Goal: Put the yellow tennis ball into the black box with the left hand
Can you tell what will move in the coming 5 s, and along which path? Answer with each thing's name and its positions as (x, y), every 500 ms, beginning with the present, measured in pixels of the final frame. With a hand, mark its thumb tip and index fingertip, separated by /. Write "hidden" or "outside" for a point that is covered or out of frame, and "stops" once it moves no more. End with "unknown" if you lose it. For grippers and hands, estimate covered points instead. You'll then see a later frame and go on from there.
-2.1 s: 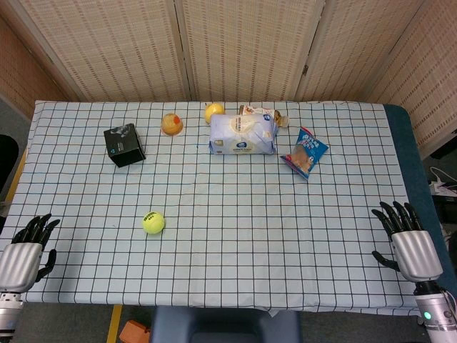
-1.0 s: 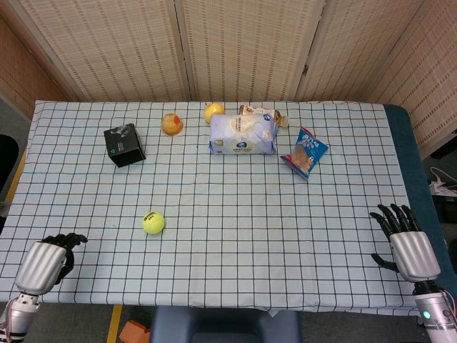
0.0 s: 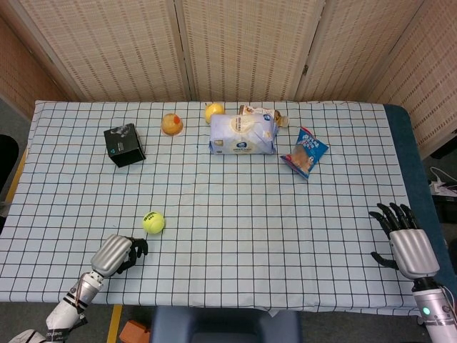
yellow tennis ball: (154, 223) (154, 223) (154, 223) (154, 219) (152, 212) (149, 202) (147, 193) (145, 187) (143, 186) (137, 183) (138, 180)
left robot hand: (134, 251)/(146, 254) (143, 248)/(160, 246) (145, 245)/(165, 239) (146, 240)/(166, 233) (149, 235)/(168, 225) (155, 228)/(172, 214) (157, 220)/(174, 206) (157, 210)/(173, 197) (153, 204)/(167, 191) (146, 203)/(157, 194) (145, 200)/(154, 194)
right robot hand: (371, 253)/(369, 212) (372, 252)/(370, 212) (372, 253)/(370, 213) (372, 253)/(370, 213) (371, 253)/(369, 213) (371, 253)/(368, 213) (370, 254)/(366, 214) (369, 256)/(365, 216) (368, 258)/(364, 218) stops

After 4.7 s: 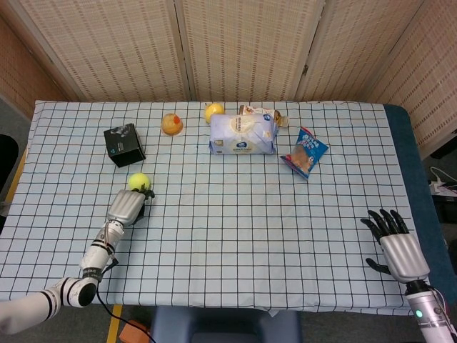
yellow tennis ball: (139, 183) (138, 178) (136, 171) (136, 165) (133, 160) (129, 155) (128, 153) hidden hidden hidden hidden
left robot hand: (144, 203)/(154, 197) (146, 198)/(155, 191) (147, 191)/(154, 183) (149, 184)/(156, 175) (150, 181)/(157, 164) (149, 179)/(155, 156) (148, 179)/(154, 155) (146, 180)/(152, 155) (142, 183)/(149, 157) (130, 191)/(139, 168) (112, 207)/(122, 187)

